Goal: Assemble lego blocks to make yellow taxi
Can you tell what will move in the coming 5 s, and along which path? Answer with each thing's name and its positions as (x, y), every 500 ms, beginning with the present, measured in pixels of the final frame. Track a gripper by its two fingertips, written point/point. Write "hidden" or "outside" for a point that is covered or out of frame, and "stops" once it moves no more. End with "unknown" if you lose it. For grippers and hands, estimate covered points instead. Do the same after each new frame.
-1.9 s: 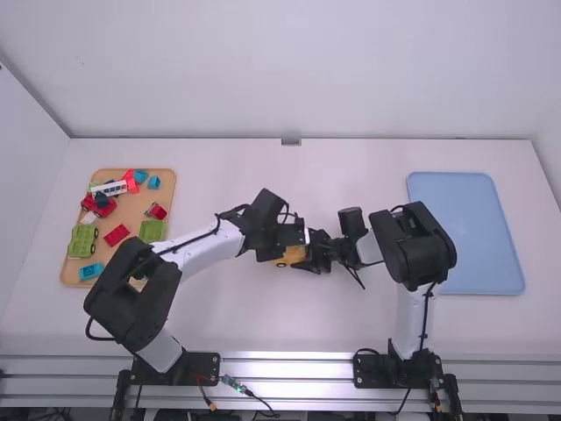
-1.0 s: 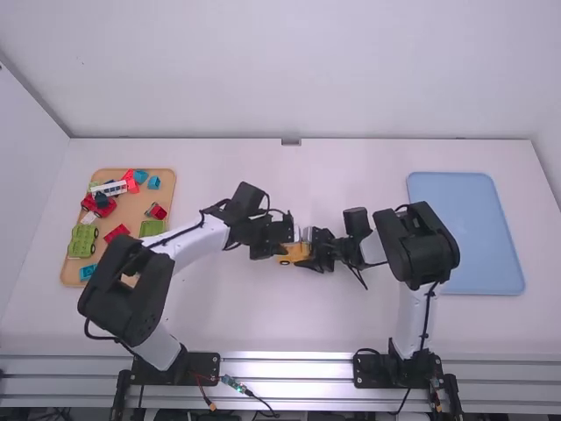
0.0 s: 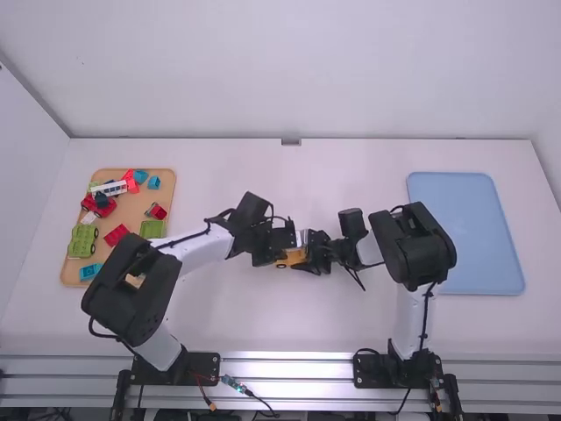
robot's left gripper: (285, 247)/(286, 255) (283, 248)/(284, 256) (287, 246)/(287, 254) (288, 247)/(288, 256) (289, 247)/(289, 255) (288, 245)/(289, 253) (288, 246)/(289, 254) (288, 249)/(289, 257) (282, 229)/(289, 261) (251, 192)/(266, 225) (252, 197)/(268, 229)
robot's right gripper: (292, 265)/(293, 245) (291, 265)/(292, 246) (292, 264)/(293, 245) (293, 265)/(294, 246) (292, 264)/(293, 245) (293, 263)/(294, 244) (295, 266)/(295, 246) (295, 268)/(294, 248) (294, 269)/(292, 250) (294, 277)/(292, 244) (285, 269)/(284, 251)

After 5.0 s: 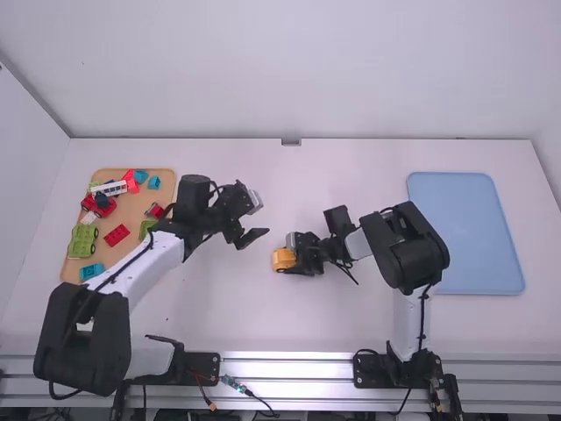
yellow wheeled car base: (289, 261) (307, 245) (374, 206) (449, 211) (448, 227) (447, 237) (447, 238) (447, 238) hidden hidden hidden
yellow roof block: (288, 255) (306, 240) (374, 201) (451, 206) (451, 222) (451, 232) (451, 232) (451, 232) hidden hidden hidden
robot's left gripper: (252, 197)/(268, 229) (249, 197)/(267, 227) (249, 193)/(268, 223) (248, 195)/(268, 225) (244, 194)/(266, 221) (234, 189)/(261, 208) (211, 168)/(246, 175) (185, 158)/(218, 161) (174, 186)/(197, 187) (181, 225)/(190, 226) (189, 253)/(189, 253)
robot's right gripper: (285, 269)/(284, 251) (294, 257)/(295, 240) (368, 209)/(382, 194) (443, 214)/(464, 210) (435, 222)/(457, 221) (430, 221)/(462, 225) (428, 197)/(467, 198) (417, 184)/(454, 185) (390, 212)/(413, 212) (392, 247)/(400, 247) (397, 248)/(397, 248)

